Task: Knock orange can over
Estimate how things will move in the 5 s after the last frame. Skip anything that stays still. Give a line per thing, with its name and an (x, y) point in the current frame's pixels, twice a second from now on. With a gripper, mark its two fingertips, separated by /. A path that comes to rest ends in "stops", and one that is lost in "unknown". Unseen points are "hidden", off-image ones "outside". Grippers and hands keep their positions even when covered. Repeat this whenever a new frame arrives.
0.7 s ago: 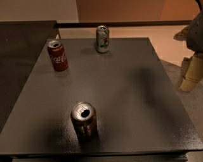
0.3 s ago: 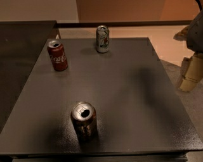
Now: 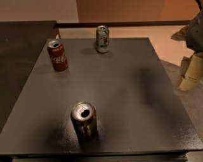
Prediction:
orange soda can: (84, 121) (84, 121) (84, 121) (84, 121) (84, 121) (84, 121) (84, 121) (84, 121) (85, 116) (90, 105) (100, 91)
robot gripper: (172, 38)/(178, 92) (156, 42)/(163, 97) (136, 47)/(144, 105) (114, 54)/(125, 116) (95, 67)/(112, 131) (84, 76)/(105, 140) (79, 85)/(99, 143) (77, 97)/(92, 137) (79, 100)/(88, 126) (84, 90)/(92, 114) (94, 77)/(102, 100)

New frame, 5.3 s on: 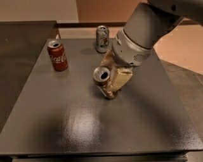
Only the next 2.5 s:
orange soda can: (107, 83) (112, 78) (114, 79) (111, 82) (107, 84) (106, 85)
robot gripper: (101, 70)/(108, 91) (104, 67)/(113, 89) (105, 70)/(116, 91) (101, 76)/(115, 95) (99, 80)/(114, 97) (98, 81)/(113, 98)

